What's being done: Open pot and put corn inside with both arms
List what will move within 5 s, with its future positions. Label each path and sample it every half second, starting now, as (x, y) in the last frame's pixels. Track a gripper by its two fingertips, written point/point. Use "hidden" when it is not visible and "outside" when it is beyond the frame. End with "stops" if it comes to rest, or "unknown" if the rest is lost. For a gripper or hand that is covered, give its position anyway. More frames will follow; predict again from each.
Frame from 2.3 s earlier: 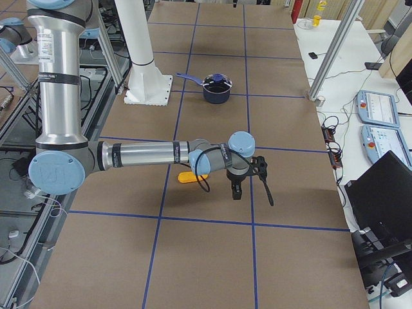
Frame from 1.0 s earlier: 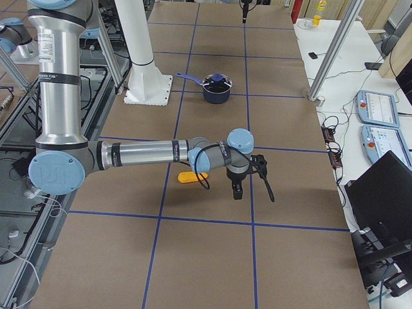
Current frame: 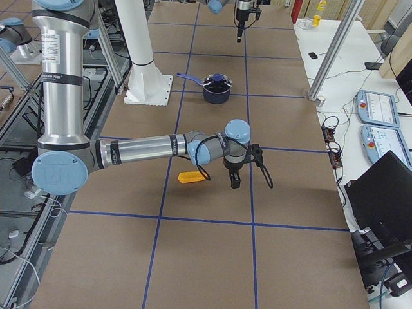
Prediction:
glass lid with blue knob: (217, 82) (217, 82) (217, 82) (217, 82) (217, 82) (217, 82) (217, 82) (219, 80) (223, 75) (227, 70) (231, 63)
robot's left gripper: (237, 40)/(235, 47) (232, 51)/(230, 59) (228, 63)/(225, 71) (223, 70)/(218, 78) (222, 72)/(218, 80) (219, 73)/(215, 81) (218, 75)/(214, 82) (217, 75)/(214, 81) (220, 69)/(218, 75) (228, 62)/(226, 67) (232, 57)/(230, 62)
robot's right gripper: (227, 167)/(231, 186) (215, 163)/(218, 180) (204, 165)/(207, 182) (202, 165)/(204, 183) (201, 165)/(204, 182) (199, 164)/(202, 181) (197, 165)/(201, 181) (195, 165)/(199, 182) (191, 167)/(195, 183) (186, 168)/(191, 182) (187, 171)/(189, 178)

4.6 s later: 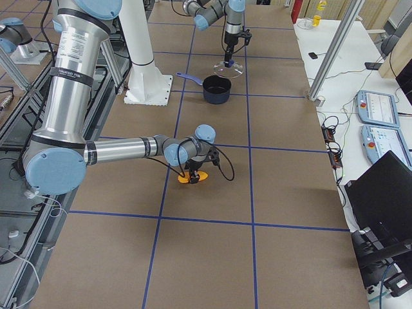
yellow corn cob: (192, 177) (198, 169) (207, 152) (219, 123) (221, 102) (223, 82) (221, 79) (218, 83) (216, 87) stops
glass lid with blue knob: (229, 69) (232, 61) (235, 52) (236, 43) (236, 39) (235, 35) hidden hidden hidden hidden hidden
robot's left gripper: (229, 61)/(227, 66) (233, 55)/(231, 60) (236, 43)/(233, 47) (237, 35)/(234, 39) (237, 29)/(233, 34) (236, 27)/(232, 31) (233, 28)/(229, 32) (233, 30)/(228, 34) (233, 34)/(229, 37) stops
robot's right gripper: (186, 169)/(190, 181) (188, 170)/(190, 177) (204, 151)/(206, 158) (216, 116)/(218, 123) (220, 89)/(221, 95) (220, 77)/(222, 83) (216, 75)/(218, 80) (213, 71)/(217, 80) (216, 66)/(222, 78) (219, 67)/(224, 79) (223, 74)/(229, 85)

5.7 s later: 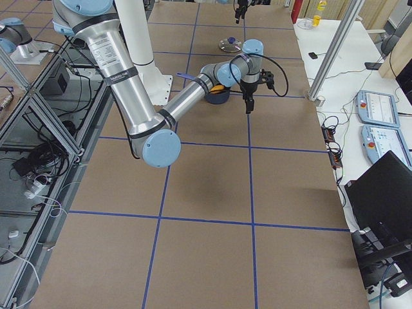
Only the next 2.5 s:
robot's left gripper: (241, 18)/(236, 22) (241, 7)/(236, 12) (237, 5)/(233, 9) stops
robot's right gripper: (245, 100)/(248, 113) (247, 124)/(252, 138) (255, 141)/(261, 158) (245, 166)/(248, 187) (231, 183)/(231, 205) (228, 186)/(228, 208)

